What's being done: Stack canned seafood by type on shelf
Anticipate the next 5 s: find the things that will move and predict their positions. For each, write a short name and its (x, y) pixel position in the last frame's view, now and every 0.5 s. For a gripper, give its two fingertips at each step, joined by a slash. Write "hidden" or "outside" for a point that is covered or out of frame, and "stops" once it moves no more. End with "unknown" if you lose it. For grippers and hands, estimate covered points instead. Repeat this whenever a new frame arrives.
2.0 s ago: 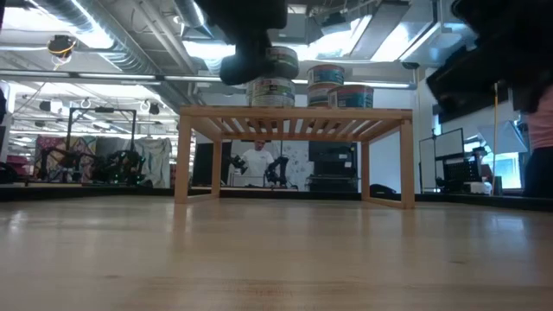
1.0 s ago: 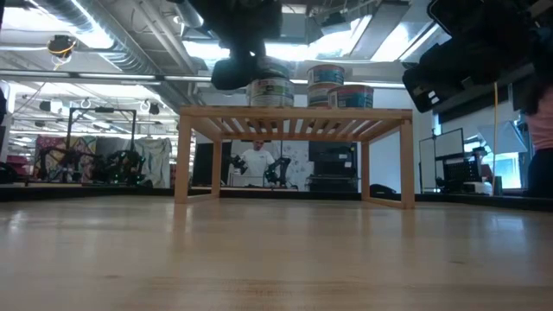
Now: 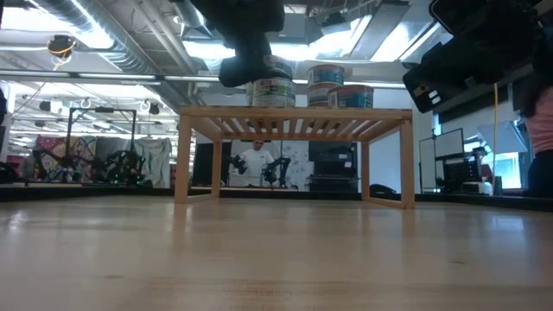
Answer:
robot's left gripper: (273, 59)/(271, 76) (276, 60)/(274, 76) (275, 64)/(272, 78) (277, 65)/(275, 77) (277, 65)/(276, 74) (279, 63)/(280, 71) (273, 62)/(275, 74) (278, 57)/(278, 70) (277, 56)/(280, 68) (272, 10)/(277, 19) outside
robot's right gripper: (432, 59)/(412, 74) (432, 59)/(412, 74) (432, 59)/(412, 74) (432, 59)/(412, 74) (433, 59)/(411, 74) (433, 59)/(411, 74) (433, 59)/(411, 74) (433, 59)/(411, 74) (433, 59)/(411, 74) (445, 17)/(420, 37) outside

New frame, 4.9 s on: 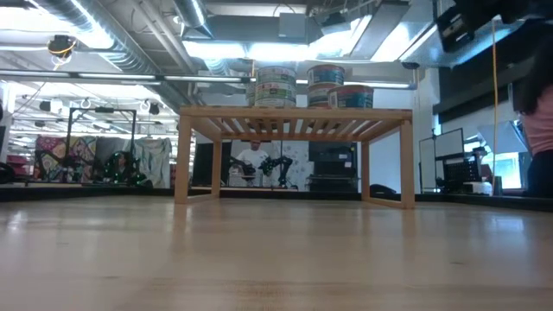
robot's left gripper: outside (168, 9)/outside (165, 41)/(164, 18) (148, 56)/(143, 33) (143, 76)/(137, 58) (140, 64)/(121, 49) (148, 74)/(137, 61) (151, 80)/(145, 66) (152, 82)/(148, 70) stops
robot's right gripper: outside outside outside/(476, 3) (487, 22)/(469, 37) (485, 25)/(467, 40) (491, 41)/(473, 54) (478, 72)/(463, 79) (453, 60)/(442, 66) (432, 92)/(426, 96) stops

